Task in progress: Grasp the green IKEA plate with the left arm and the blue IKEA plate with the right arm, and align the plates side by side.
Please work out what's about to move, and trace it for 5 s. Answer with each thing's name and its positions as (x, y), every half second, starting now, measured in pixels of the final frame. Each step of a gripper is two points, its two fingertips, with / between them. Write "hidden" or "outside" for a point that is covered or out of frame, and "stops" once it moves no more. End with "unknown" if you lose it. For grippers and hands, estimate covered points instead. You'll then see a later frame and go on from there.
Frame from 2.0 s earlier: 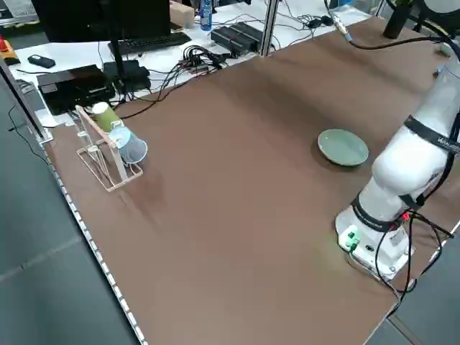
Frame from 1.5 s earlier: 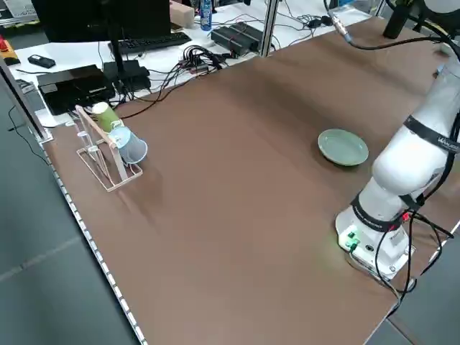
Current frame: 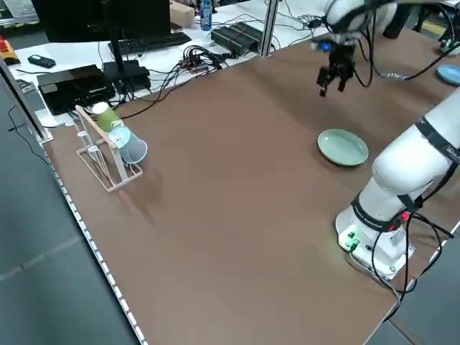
green plate: (343, 147) (343, 147) (345, 144) (342, 133) (338, 121) (334, 115) (330, 111) (326, 106) (333, 101) (339, 97) (342, 97)
blue plate: (455, 75) (455, 75) hidden hidden (434, 77) hidden hidden hidden hidden (382, 86) (381, 86)
left gripper: (323, 96)/(341, 91) (338, 128)/(353, 121) (337, 138)/(350, 132) (332, 131)/(345, 125) (327, 119)/(339, 113) (328, 113)/(336, 108) (331, 109)/(335, 104) (333, 104)/(333, 100) (342, 102)/(340, 98) (350, 100)/(348, 95) (352, 98)/(349, 94)
right gripper: outside (440, 56)/(448, 68) (440, 67)/(446, 76) (433, 70)/(439, 78) (424, 71)/(430, 79) (414, 72)/(419, 80) (402, 73)/(408, 82) (391, 75)/(396, 83) (381, 77)/(386, 86) (371, 79)/(376, 89) (367, 79)/(373, 89)

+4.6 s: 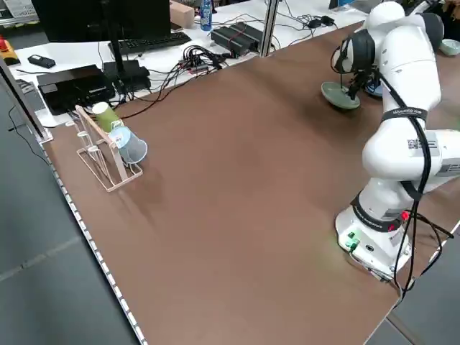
blue plate: (382, 86) (380, 86) (379, 86) (375, 85) (370, 83) (366, 85) stops
left gripper: (352, 99)/(349, 95) (352, 98)/(349, 93) (352, 96)/(349, 92) (350, 93)/(347, 88) (340, 83)/(341, 78) (325, 65)/(333, 60) (310, 47)/(325, 43) (287, 29)/(305, 24) (267, 14)/(288, 8) (263, 14)/(286, 7) (260, 14)/(284, 7)
right gripper: (369, 80)/(374, 89) (367, 79)/(372, 89) (365, 79)/(371, 89) (361, 77)/(367, 87) (355, 75)/(361, 86) (352, 76)/(358, 88) (349, 77)/(356, 91) (347, 75)/(355, 88) (345, 68)/(354, 81) (340, 47)/(346, 59) (336, 29)/(340, 42)

